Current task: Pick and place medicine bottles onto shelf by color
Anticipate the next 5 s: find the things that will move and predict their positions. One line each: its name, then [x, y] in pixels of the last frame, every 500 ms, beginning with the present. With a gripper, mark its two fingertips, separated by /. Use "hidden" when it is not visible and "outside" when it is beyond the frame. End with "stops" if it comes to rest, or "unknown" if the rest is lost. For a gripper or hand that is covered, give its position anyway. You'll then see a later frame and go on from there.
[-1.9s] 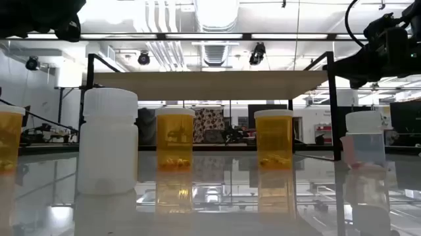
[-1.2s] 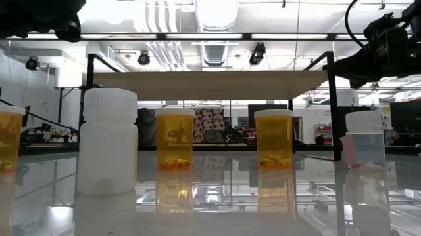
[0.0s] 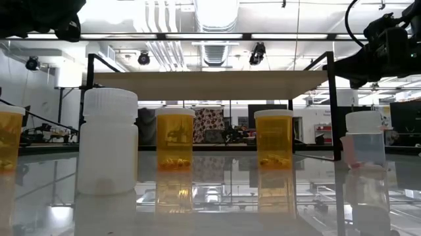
robot's left gripper: [84, 4]/[84, 3] [84, 4]/[84, 3] [84, 4]/[84, 3] [84, 4]/[84, 3] [84, 4]/[84, 3] outside outside stops
robot's right gripper: [323, 84]/[323, 84] [323, 84]/[323, 84] [323, 84]/[323, 84] [323, 84]/[323, 84] [322, 85]/[322, 85] [320, 50]/[320, 50] outside outside outside outside outside

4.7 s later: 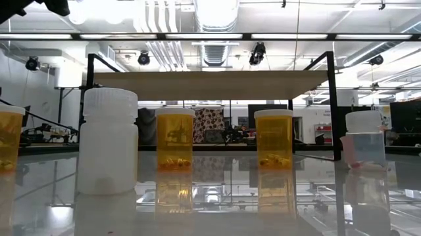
clear bottle with white cap and pink label: [364, 139] [364, 139] [364, 139] [364, 139] [365, 139] [370, 137] [379, 102] [370, 1] [307, 20] [244, 39] [194, 55]
robot's right gripper: outside outside [397, 39]/[370, 48] [389, 115]/[362, 116] [371, 128]/[355, 127] [366, 127]/[358, 127] [380, 76]/[368, 85] outside outside [222, 28]/[226, 33] [184, 47]/[189, 50]

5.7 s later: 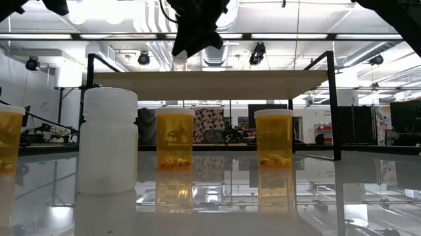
clear bottle with white cap and pink label: [180, 64] [176, 66] [177, 67] [177, 68] [177, 68] [177, 69] [177, 72] [178, 74] stops
robot's right gripper: [177, 57]/[182, 60] [173, 59]/[180, 62] [172, 63]/[182, 68] [180, 43]/[191, 50] [185, 54]/[185, 55] [177, 80]/[177, 80] [180, 85]/[180, 85] [181, 84]/[181, 84] [177, 43]/[177, 43] outside outside

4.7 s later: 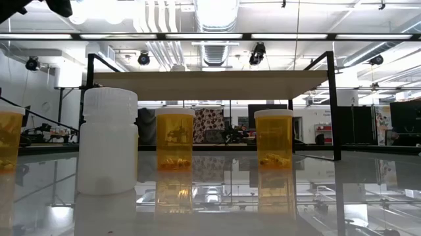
amber pill bottle with white cap: hidden hidden hidden hidden hidden hidden hidden hidden [272, 38] [276, 58] [275, 70]
robot's right gripper: outside outside outside outside outside outside outside outside [272, 29]/[280, 36] [274, 55]/[282, 58] [274, 74]/[282, 75]

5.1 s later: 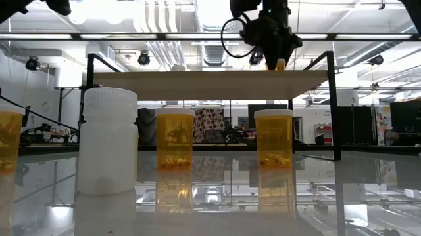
robot's left gripper: outside outside outside outside outside outside outside [255, 28]/[255, 28] [264, 59]/[265, 59] stops
robot's right gripper: [273, 74]/[281, 75] [272, 74]/[281, 76] [272, 31]/[281, 35] outside outside outside [289, 5]/[289, 5] [276, 43]/[276, 43] [271, 57]/[271, 57] [265, 63]/[265, 63] [264, 66]/[264, 66]

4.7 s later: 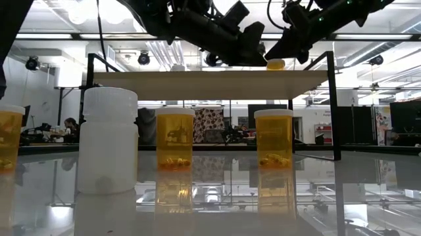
robot's left gripper: [265, 62]/[265, 62] [264, 63]/[265, 63] [264, 63]/[265, 63] [264, 59]/[264, 59] [263, 57]/[264, 57] [263, 58]/[264, 58] [261, 48]/[262, 48] [263, 40]/[263, 40] outside [160, 40]/[157, 36] [180, 101]/[171, 94]
robot's right gripper: [265, 59]/[265, 59] [264, 70]/[264, 70] [263, 78]/[263, 78] [264, 64]/[264, 64] [267, 65]/[267, 65] [270, 73]/[270, 73] [265, 55]/[265, 55] [266, 62]/[266, 62] [282, 9]/[282, 9] outside outside

